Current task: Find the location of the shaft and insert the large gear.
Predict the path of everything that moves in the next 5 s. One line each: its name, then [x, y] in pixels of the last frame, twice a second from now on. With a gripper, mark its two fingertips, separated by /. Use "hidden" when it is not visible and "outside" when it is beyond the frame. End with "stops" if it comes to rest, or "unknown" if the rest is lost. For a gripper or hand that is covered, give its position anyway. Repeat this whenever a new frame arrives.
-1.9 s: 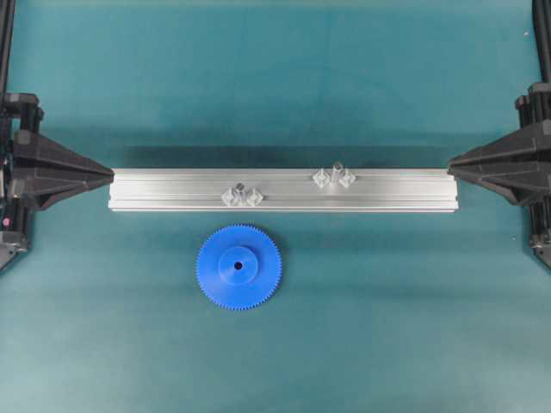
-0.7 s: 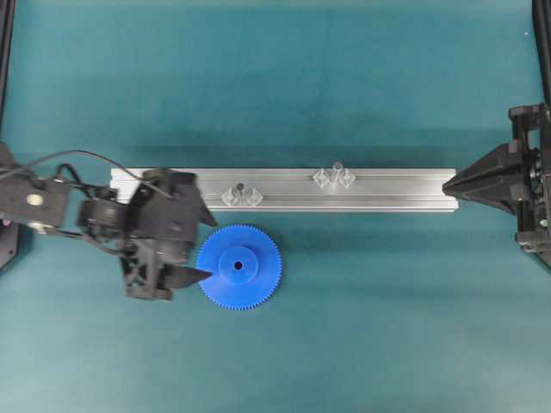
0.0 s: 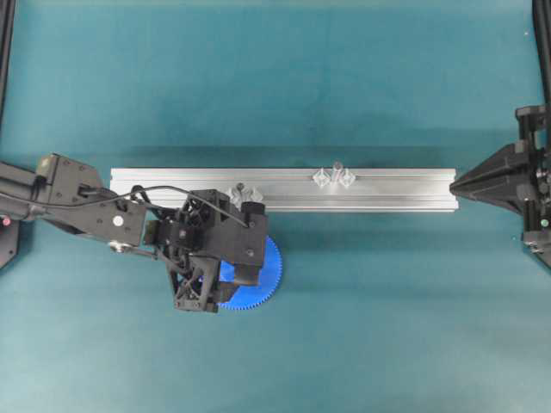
large blue gear: [238, 267] [238, 267] [238, 267] [238, 267] [242, 267] [261, 235] [281, 203] [301, 177] [318, 180] [334, 180] [343, 170]
robot's left gripper: [257, 242]/[250, 297] [255, 243]/[248, 298] [256, 244]/[249, 298] [257, 245]/[250, 299] [258, 252]/[254, 295] [269, 247]/[263, 292] [287, 185]/[283, 236] [321, 144]/[318, 196] [345, 152]/[341, 202] [354, 154]/[352, 201] [361, 137]/[362, 183]
robot's right gripper: [455, 188]/[455, 179] [460, 189]/[460, 180] [466, 189]/[466, 180] [469, 190]/[469, 182] [469, 191]/[469, 182] [469, 190]/[469, 182] [471, 190]/[471, 182] [473, 190]/[473, 181] [473, 189]/[473, 181] [477, 189]/[477, 180] [478, 189]/[478, 181]

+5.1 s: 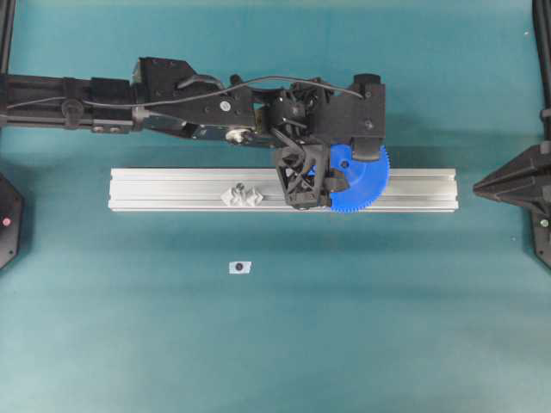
large blue gear: [344, 168] [347, 165] [340, 162] [338, 162] [323, 179] [332, 171] [340, 166] [341, 166] [339, 170] [335, 174] [335, 174]
robot's left gripper: [357, 135]/[358, 180] [344, 132]/[345, 176] [326, 137]/[327, 180] [331, 149]/[330, 193] [340, 158]/[338, 203] [354, 144]/[354, 190] [360, 138]/[360, 183] [363, 137]/[363, 182] [361, 130]/[361, 186] [376, 126]/[377, 185] [363, 145]/[362, 205]
robot's right gripper: [479, 189]/[479, 181] [479, 190]/[479, 181] [478, 190]/[478, 182] [476, 181]/[477, 173] [476, 179]/[477, 171] stops

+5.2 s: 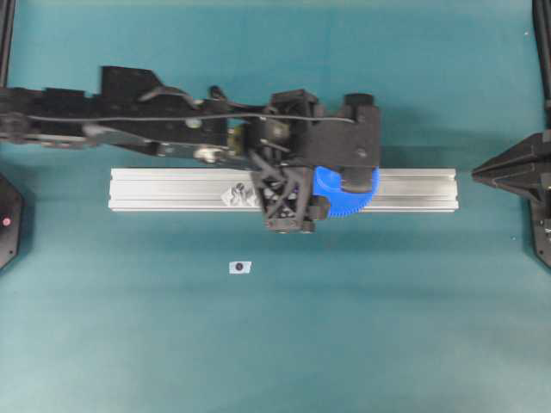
robot's left gripper: [347, 152]/[344, 214] [299, 140]/[300, 205] [259, 140]/[259, 194] [213, 134]/[213, 190] [195, 126]/[198, 180] [193, 125]/[197, 177] [189, 127]/[194, 178] stops

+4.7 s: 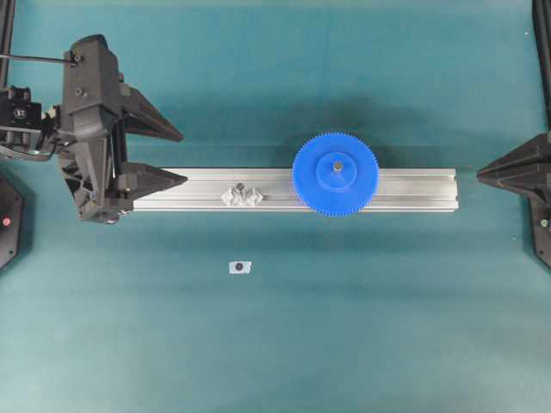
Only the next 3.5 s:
robot's left gripper: [189, 129]/[193, 181] [189, 130]/[193, 181] [189, 133]/[192, 184] [192, 140]/[195, 191] [197, 144]/[199, 196] stops

